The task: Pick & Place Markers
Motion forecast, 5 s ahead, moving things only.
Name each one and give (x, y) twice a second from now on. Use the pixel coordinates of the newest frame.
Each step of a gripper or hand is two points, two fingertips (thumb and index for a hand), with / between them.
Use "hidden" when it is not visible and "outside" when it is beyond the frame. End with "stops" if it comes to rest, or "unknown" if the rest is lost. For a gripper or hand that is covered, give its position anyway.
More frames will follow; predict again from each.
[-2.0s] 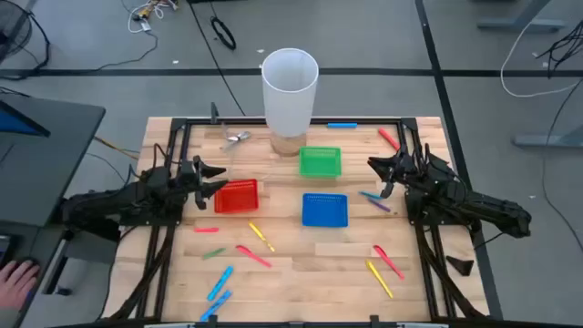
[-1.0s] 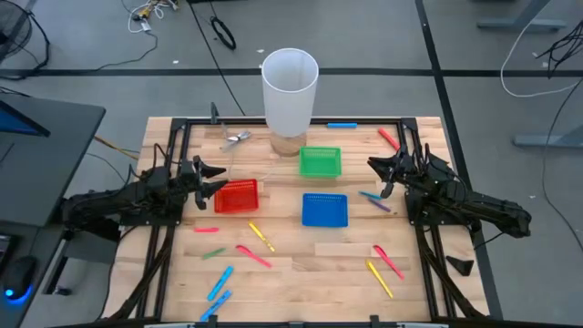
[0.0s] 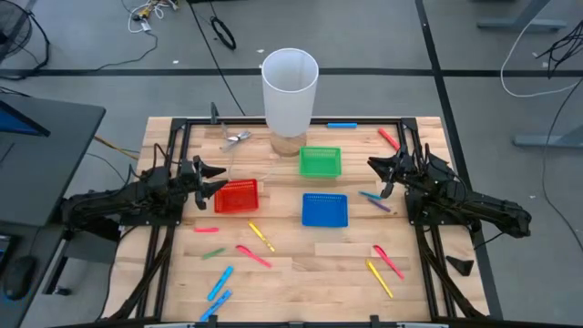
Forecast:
robot's right gripper: (367, 161)/(368, 158) (367, 161)/(368, 158) (367, 161)/(368, 158) (367, 161)/(368, 158) (367, 161)/(369, 158) (378, 136)/(381, 134) (377, 120)/(379, 119) (367, 127)/(369, 125) (368, 154)/(370, 151) (375, 164)/(378, 162) (373, 160)/(381, 153)

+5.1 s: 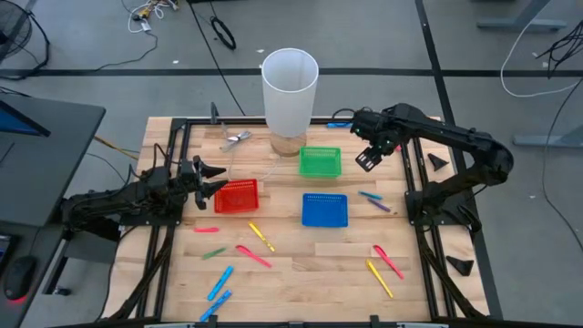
human hand: outside outside outside outside (443, 326)/(466, 322) (437, 322)/(459, 312) (428, 312)/(445, 295) (429, 312)/(446, 296) (438, 315)/(455, 300) (451, 326)/(472, 318) outside
robot's right gripper: (372, 157)/(381, 149) (379, 142)/(388, 134) (391, 126)/(400, 120) (385, 130)/(394, 124) (380, 131)/(389, 126) (386, 135)/(394, 129) (387, 140)/(394, 134) (386, 140)/(388, 139) (386, 137)/(388, 135) (388, 128)/(390, 127) (394, 131)/(396, 130)

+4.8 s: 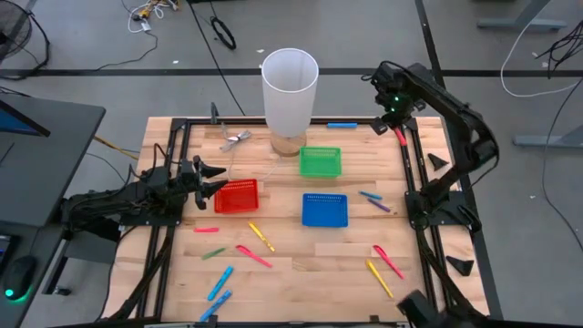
red marker: (397, 133) (393, 143) (382, 157) (374, 173) (362, 184) (340, 182) (330, 185) (327, 195) (328, 203) (329, 206) (328, 209)
robot's right gripper: (393, 129)/(395, 128) (388, 138)/(390, 136) (376, 154)/(378, 152) (371, 177)/(371, 174) (364, 187)/(364, 184) (336, 184)/(337, 181) (325, 186)/(325, 184) (324, 198)/(324, 196) (325, 206)/(325, 203) stops

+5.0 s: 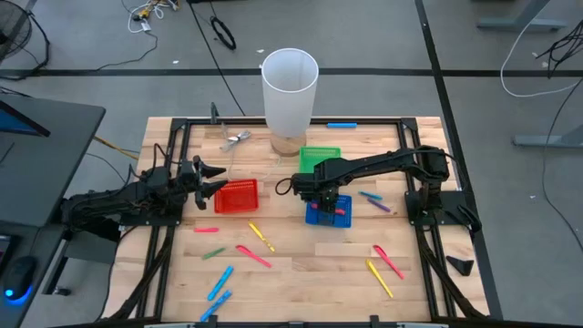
human hand: outside outside outside outside outside outside outside (422, 326)/(444, 326) (413, 326)/(434, 326) (409, 326)/(435, 326) (406, 326)/(433, 322)
robot's right gripper: (325, 210)/(326, 201) (327, 197)/(327, 188) (346, 184)/(344, 175) (360, 184)/(359, 175) (368, 193)/(367, 184) (361, 171)/(359, 162) (357, 142)/(356, 133) (352, 118)/(352, 110) (349, 125)/(349, 118) (346, 132)/(346, 125) (345, 130)/(344, 123)

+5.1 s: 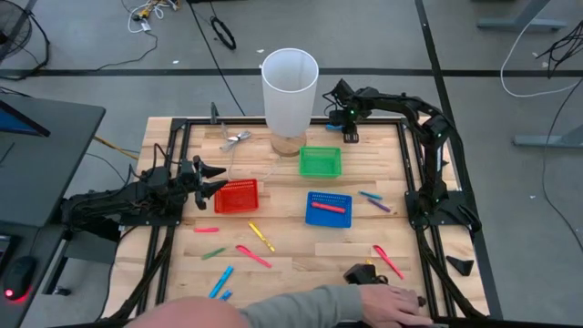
blue marker: (341, 127) (341, 128) (347, 128) (355, 127) (372, 135) (377, 154) (361, 171) (340, 187) (331, 200) (328, 210) (329, 212)
robot's right gripper: (345, 132)/(345, 125) (347, 134)/(347, 130) (353, 135)/(353, 133) (361, 131)/(362, 129) (376, 141)/(377, 140) (384, 160)/(385, 158) (367, 176)/(367, 174) (343, 190)/(344, 187) (333, 206)/(334, 203) (331, 214)/(332, 211) (335, 216)/(335, 213)

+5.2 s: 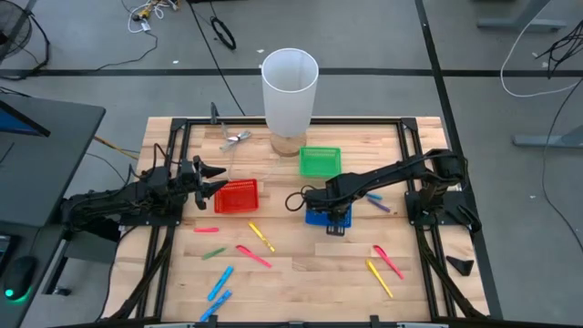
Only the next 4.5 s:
robot's right gripper: (334, 215)/(335, 212) (332, 215)/(333, 212) (332, 215)/(332, 212) (332, 215)/(332, 212) (331, 220)/(332, 208) (330, 220)/(331, 207) (331, 217)/(335, 204) (337, 214)/(344, 203) (336, 211)/(346, 202) (341, 216)/(351, 206)

